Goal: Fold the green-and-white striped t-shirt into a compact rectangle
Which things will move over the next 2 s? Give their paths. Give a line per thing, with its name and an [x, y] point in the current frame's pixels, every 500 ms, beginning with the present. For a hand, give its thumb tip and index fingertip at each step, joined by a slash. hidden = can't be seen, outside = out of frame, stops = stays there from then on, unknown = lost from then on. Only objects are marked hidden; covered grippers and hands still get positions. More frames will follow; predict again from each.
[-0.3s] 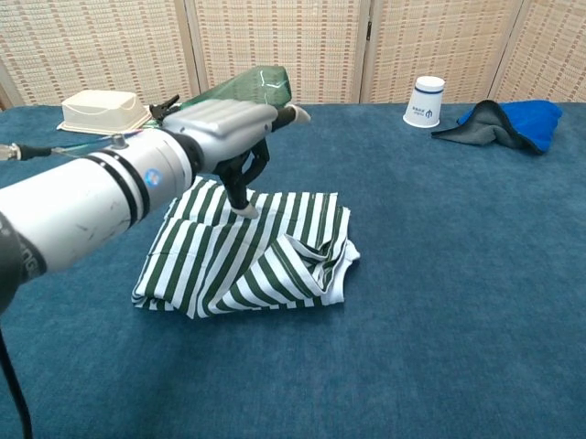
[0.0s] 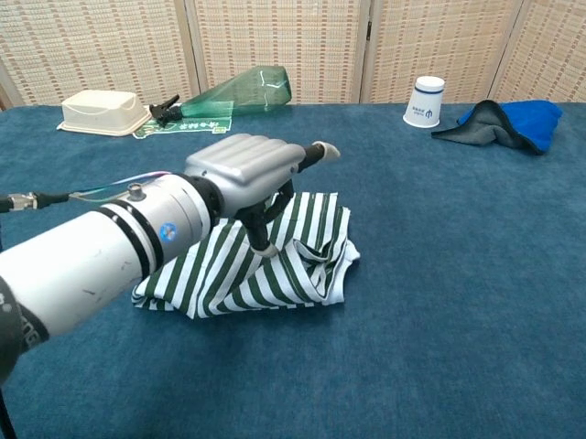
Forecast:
five-fingered robot hand: [274, 253]/[337, 155] [291, 281]/[357, 177] [213, 224]/[261, 113] [62, 172]/[88, 64] outside

